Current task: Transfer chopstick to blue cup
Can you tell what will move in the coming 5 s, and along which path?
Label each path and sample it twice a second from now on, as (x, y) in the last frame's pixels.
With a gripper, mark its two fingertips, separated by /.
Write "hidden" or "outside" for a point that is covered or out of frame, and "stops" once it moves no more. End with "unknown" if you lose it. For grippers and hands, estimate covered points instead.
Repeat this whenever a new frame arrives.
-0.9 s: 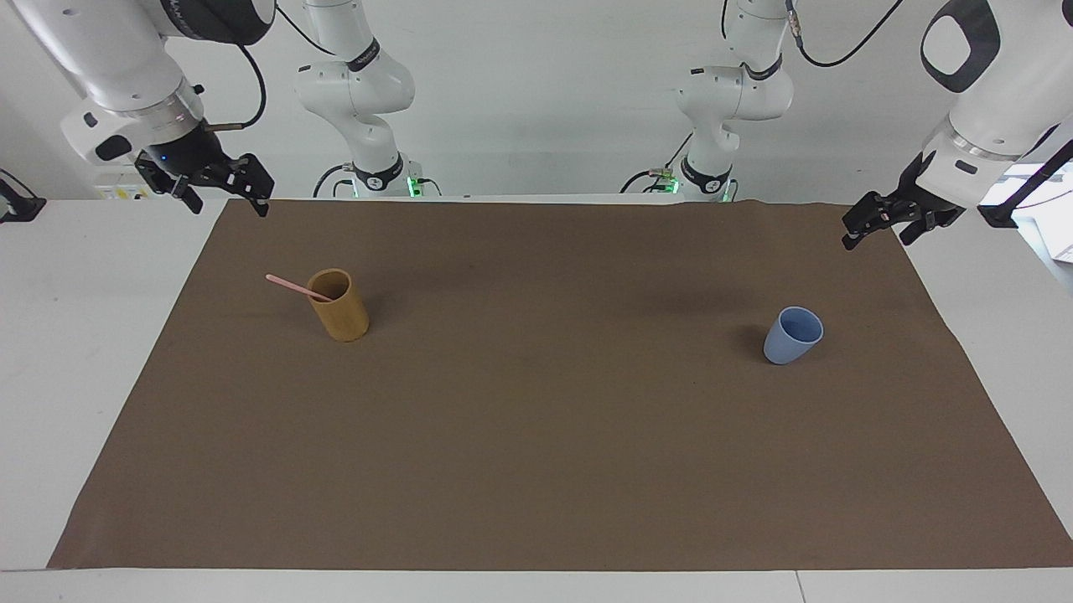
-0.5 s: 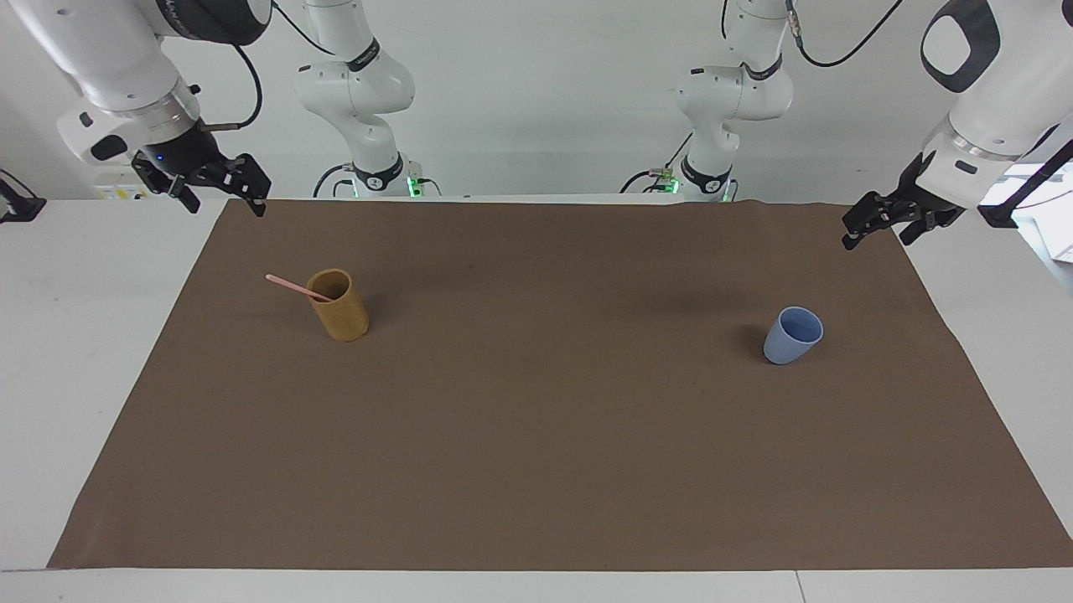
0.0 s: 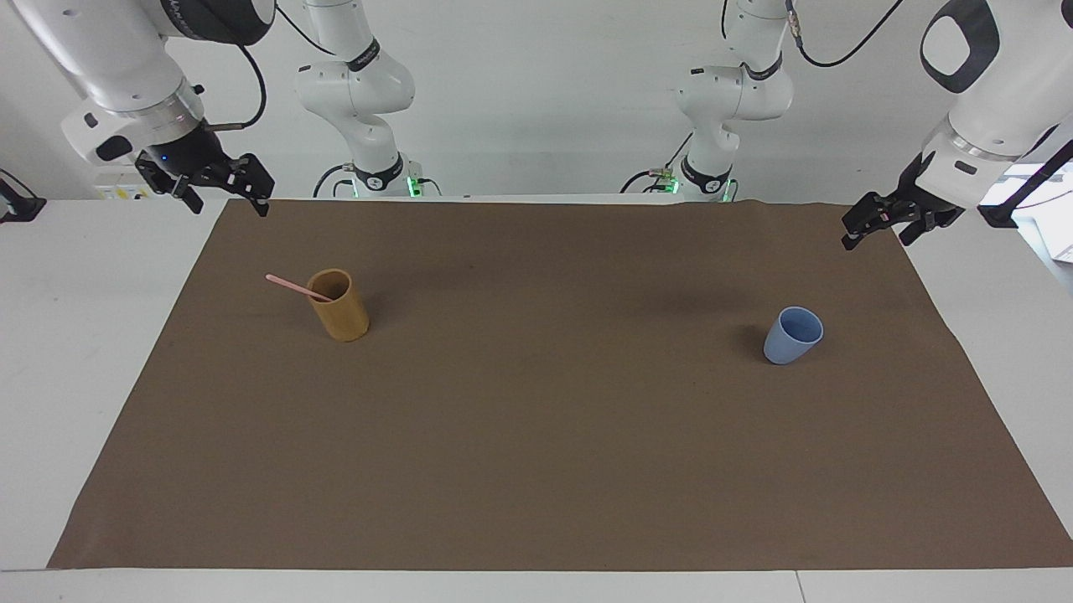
blue cup: (793, 335) (793, 335) (793, 335) (692, 340) (592, 332) stops
pink chopstick: (307, 291) (307, 291) (307, 291) (307, 291) (307, 291) (307, 291) (307, 291) (307, 291) (307, 291) (304, 287) (301, 244)
robot's left gripper: (852, 244)/(905, 239) (811, 310)/(856, 304) (807, 329)/(828, 325) (713, 333)/(715, 333) (602, 322)/(604, 322) (594, 324)/(619, 316) (726, 271)/(771, 255) (852, 243)/(903, 231) (829, 237)/(881, 228) (841, 225)/(895, 215) (845, 229)/(898, 218)
robot's right gripper: (201, 210)/(262, 213) (234, 244)/(287, 243) (248, 269)/(296, 266) (266, 297)/(309, 293) (261, 301)/(301, 293) (272, 297)/(308, 289) (281, 297)/(306, 291) (283, 291)/(305, 286) (294, 290)/(300, 289) (293, 289)/(297, 288) (261, 226)/(266, 225)

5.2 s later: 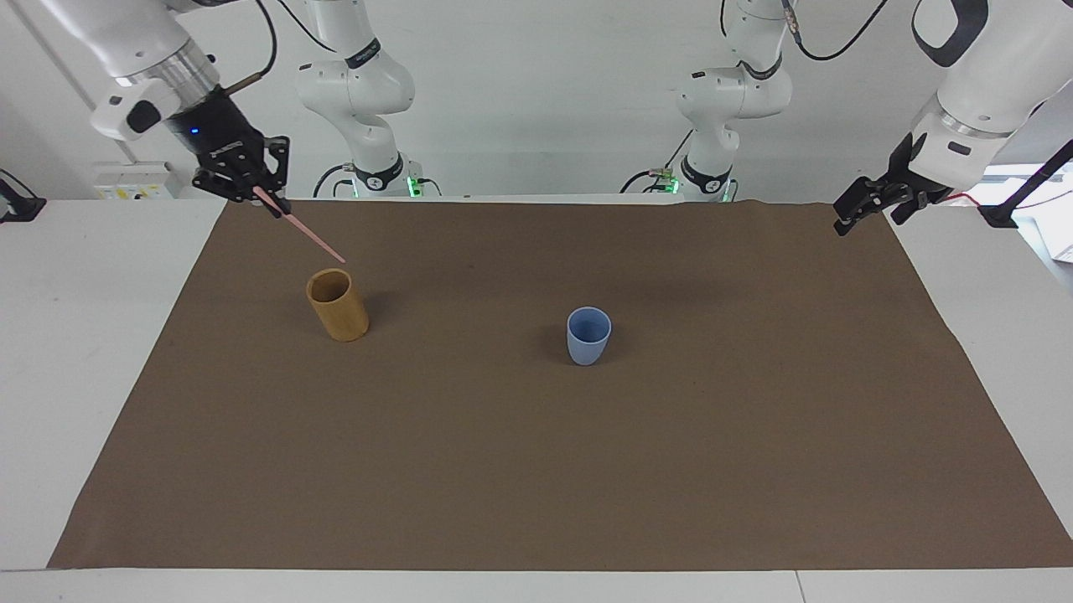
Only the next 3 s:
pink chopstick: (300, 226) (456, 239) (581, 265) (585, 287) (577, 323) (578, 336) (578, 337)
robot's right gripper: (280, 215)/(285, 213) (505, 228)/(510, 227) (580, 261)/(585, 261) (580, 283)/(585, 282) (571, 289)/(583, 287) (501, 293)/(559, 289) (262, 213)/(330, 214)

